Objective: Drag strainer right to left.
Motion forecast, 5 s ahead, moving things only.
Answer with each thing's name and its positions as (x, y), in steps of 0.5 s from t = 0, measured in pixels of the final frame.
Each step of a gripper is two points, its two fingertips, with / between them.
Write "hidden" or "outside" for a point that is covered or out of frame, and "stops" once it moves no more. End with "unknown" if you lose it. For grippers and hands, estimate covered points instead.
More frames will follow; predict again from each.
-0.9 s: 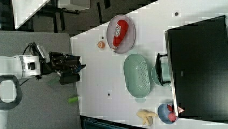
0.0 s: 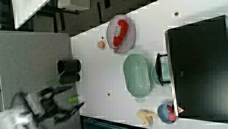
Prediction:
green oval strainer: (137, 76) (137, 76) (137, 76) (136, 76) (131, 77) (127, 77) (119, 79) (111, 81) (104, 82) (99, 82) (96, 81)
black robot gripper: (84, 103)/(73, 87) (112, 94)/(105, 78) (138, 86)/(135, 71) (140, 85)/(138, 70) (133, 85)/(131, 71) (126, 85)/(124, 72) (119, 87)/(117, 74) (111, 88)/(110, 75) (105, 88)/(104, 77) (101, 88)/(100, 77) (98, 86)/(97, 76)

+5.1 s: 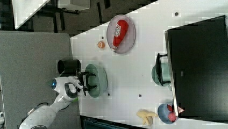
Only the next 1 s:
black robot gripper: (97, 86)/(97, 75) (92, 84)/(90, 72) (76, 80)/(71, 65)

